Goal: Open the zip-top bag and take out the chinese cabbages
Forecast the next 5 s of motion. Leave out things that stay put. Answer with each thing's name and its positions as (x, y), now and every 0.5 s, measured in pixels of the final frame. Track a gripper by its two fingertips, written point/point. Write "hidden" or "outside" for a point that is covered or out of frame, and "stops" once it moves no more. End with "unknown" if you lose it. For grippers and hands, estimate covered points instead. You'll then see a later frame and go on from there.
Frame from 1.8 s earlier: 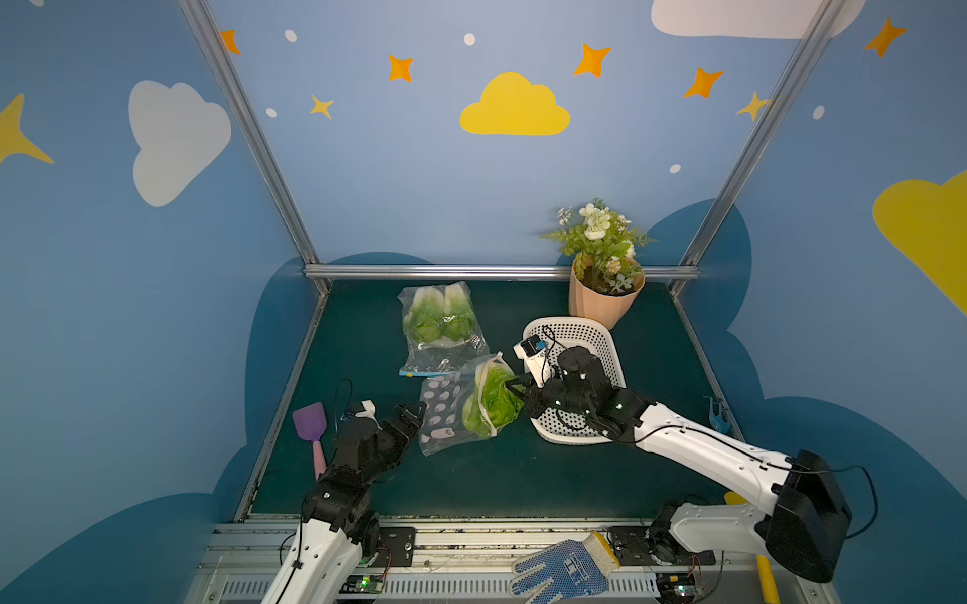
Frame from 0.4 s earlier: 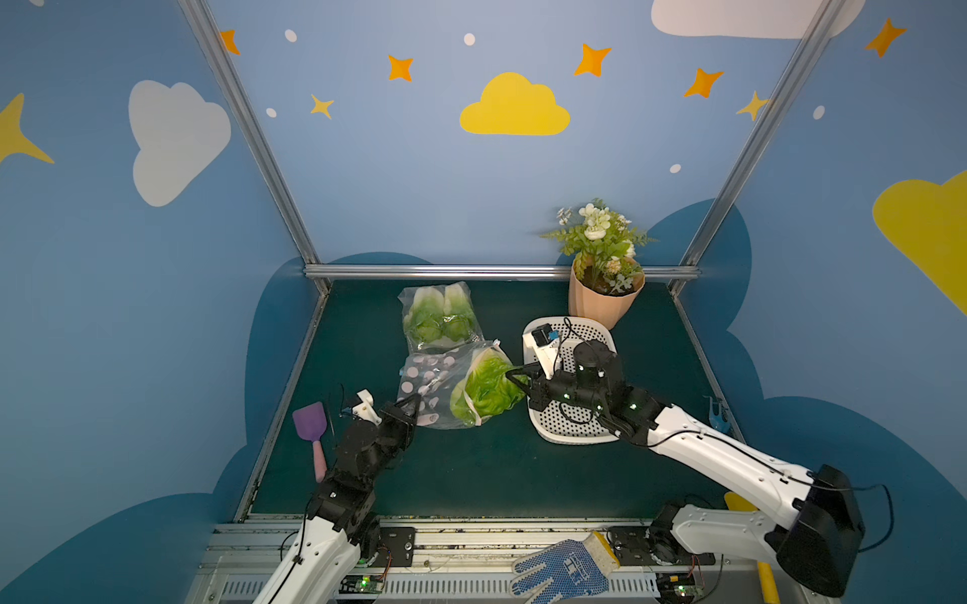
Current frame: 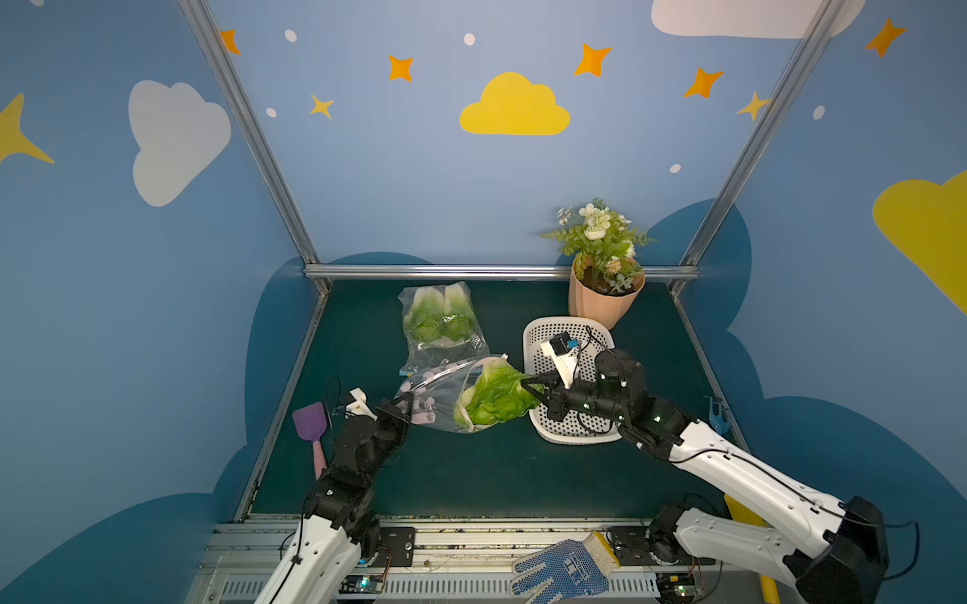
clear zip bag with pink dots: (452, 394) (434, 417) (432, 417) (432, 414) (440, 415) (441, 415) (441, 418) (447, 423) (449, 428) stops
leafy green chinese cabbage: (494, 394) (523, 382) (556, 370) (571, 358) stops
right gripper: (521, 379)/(524, 387) (544, 368)/(547, 377) (576, 352)/(579, 362) (582, 346)/(583, 359) (568, 345)/(573, 357) (561, 342)/(570, 354) (552, 327)/(556, 342) (505, 333)/(512, 347) (472, 358)/(482, 371) (467, 371)/(479, 382) (463, 374)/(475, 385)

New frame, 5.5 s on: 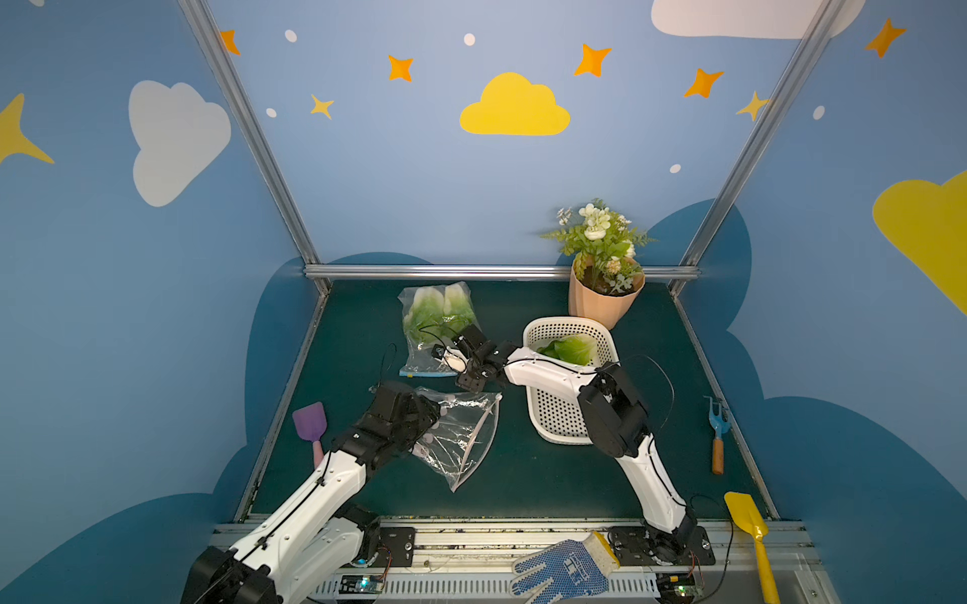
clear zip bag with pink dots: (453, 432) (450, 431) (449, 425) (448, 413) stops
clear bag with blue zipper: (444, 331) (443, 330) (444, 317) (446, 310) (465, 317) (494, 326) (495, 326) (495, 326) (496, 326) (482, 307) (450, 340)
green and white chinese cabbage: (426, 316) (426, 316) (429, 313) (432, 313) (449, 324) (476, 340) (476, 340) (476, 340) (478, 340) (468, 314) (434, 355)
green and white chinese cabbage: (458, 313) (458, 313) (458, 310) (460, 310) (479, 326) (509, 352) (509, 352) (509, 352) (511, 352) (502, 326) (476, 362)
left gripper: (434, 402)/(438, 412) (430, 411)/(435, 422) (429, 407)/(433, 420) (433, 388)/(436, 400) (436, 373)/(439, 384) (438, 365)/(441, 377) (436, 367)/(439, 378) (435, 367)/(438, 377) (431, 358)/(435, 365) (396, 316)/(406, 332) (381, 319)/(388, 335)
right gripper: (458, 376)/(470, 387) (457, 373)/(469, 383) (463, 334)/(472, 343) (468, 308)/(475, 315) (475, 291)/(482, 300) (485, 266)/(493, 276) (499, 263)/(507, 273) (509, 265)/(517, 274) (508, 278)/(512, 285) (486, 270)/(491, 276) (465, 296)/(470, 302)

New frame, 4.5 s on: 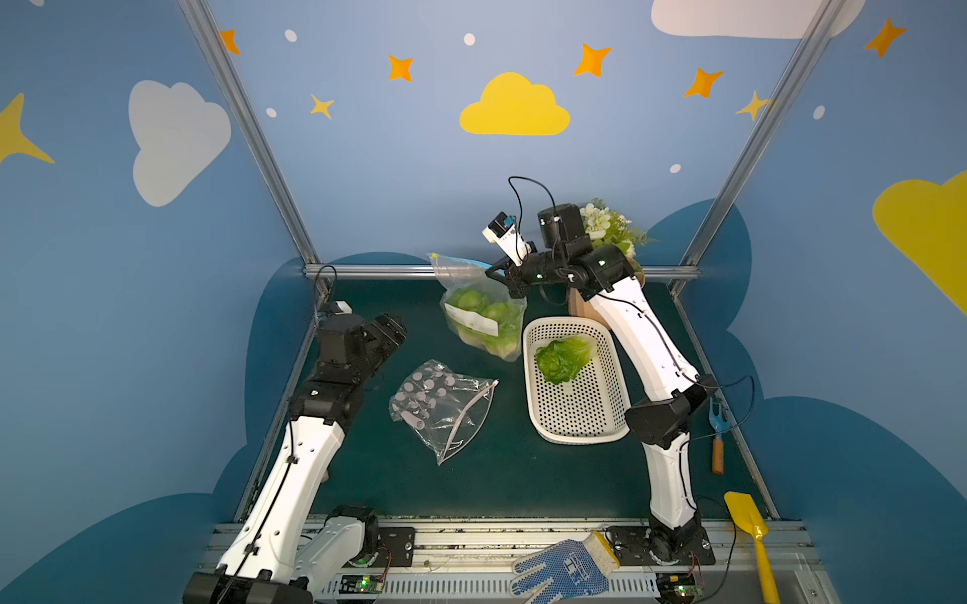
clear bag with blue zipper: (482, 307) (450, 340) (449, 388) (453, 397) (456, 404) (458, 401) stops
green and white chinese cabbage: (468, 314) (434, 355) (432, 400) (435, 406) (437, 411) (437, 408) (438, 408) stops
green and white chinese cabbage: (502, 326) (476, 362) (476, 403) stops
left gripper: (396, 316)/(406, 332) (381, 319)/(388, 335) (382, 340)/(390, 361) (396, 349)/(398, 372) (410, 357)/(404, 382) (414, 359)/(407, 379) (411, 363)/(408, 379) (418, 359)/(413, 374) (424, 361)/(418, 374) (426, 370)/(421, 378) (425, 377)/(421, 384)
right gripper: (486, 270)/(491, 276) (465, 296)/(470, 302) (459, 346)/(464, 350) (467, 358)/(471, 363) (474, 368)/(478, 374) (474, 365)/(478, 371) (474, 363)/(478, 369) (476, 364)/(479, 370) (480, 363)/(483, 369) (481, 359)/(483, 365) (480, 354)/(483, 360)

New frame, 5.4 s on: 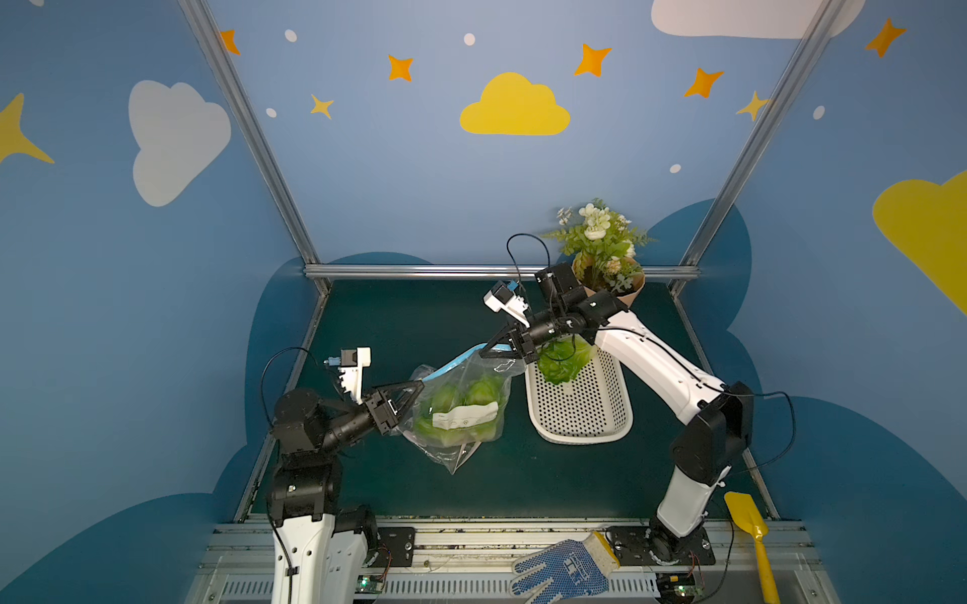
left gripper: (423, 382)/(420, 388) (419, 379)/(417, 385) (416, 376)/(414, 382) (411, 369)/(411, 375) (409, 367)/(409, 373) (407, 367)/(407, 376) (406, 368)/(405, 382) (411, 370)/(408, 383) (418, 372)/(415, 379) (422, 375)/(419, 381) (426, 375)/(423, 382)
right gripper: (479, 350)/(482, 356) (479, 352)/(482, 358) (479, 353)/(482, 359) (479, 355)/(482, 361) (479, 356)/(482, 362) (479, 357)/(482, 363) (479, 358)/(482, 364) (475, 350)/(480, 361) (459, 341)/(465, 357) (439, 363)/(446, 374) (433, 368)/(440, 377)

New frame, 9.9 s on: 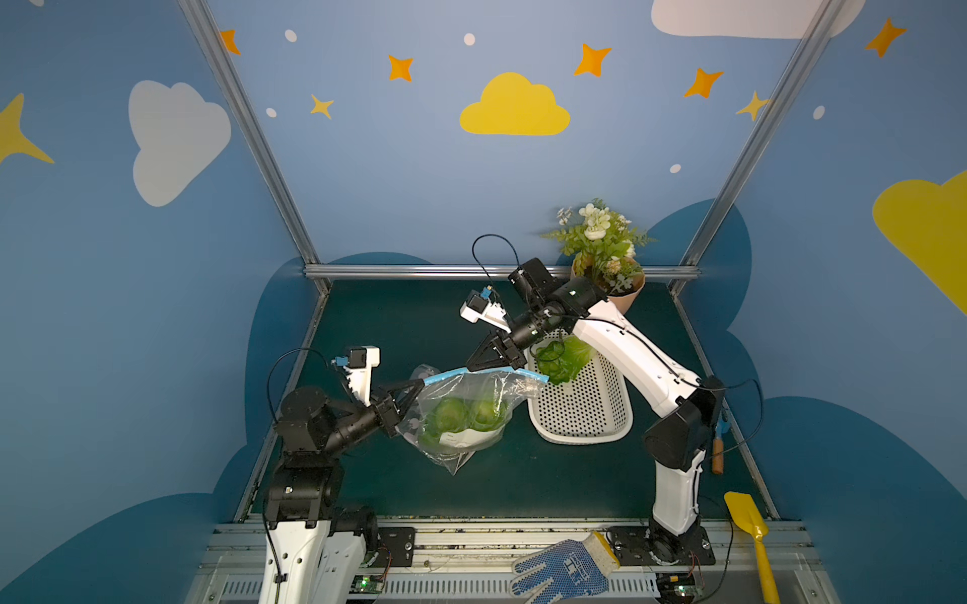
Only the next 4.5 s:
clear bag with blue zipper: (471, 408) (473, 408) (473, 408) (470, 407) (467, 407) (465, 406) (464, 406) (462, 405) (461, 397) (458, 389)
green and white chinese cabbage: (485, 417) (486, 417) (486, 417) (485, 416) (482, 416) (481, 417) (481, 417) (481, 412) (478, 397) (472, 386)
right gripper: (465, 364)/(470, 370) (469, 365)/(473, 371) (467, 367)/(471, 373) (473, 365)/(478, 371) (491, 363)/(496, 369) (507, 364)/(512, 370) (518, 365)/(523, 371) (516, 360)/(520, 366) (496, 336)/(500, 342) (480, 318)/(485, 324)

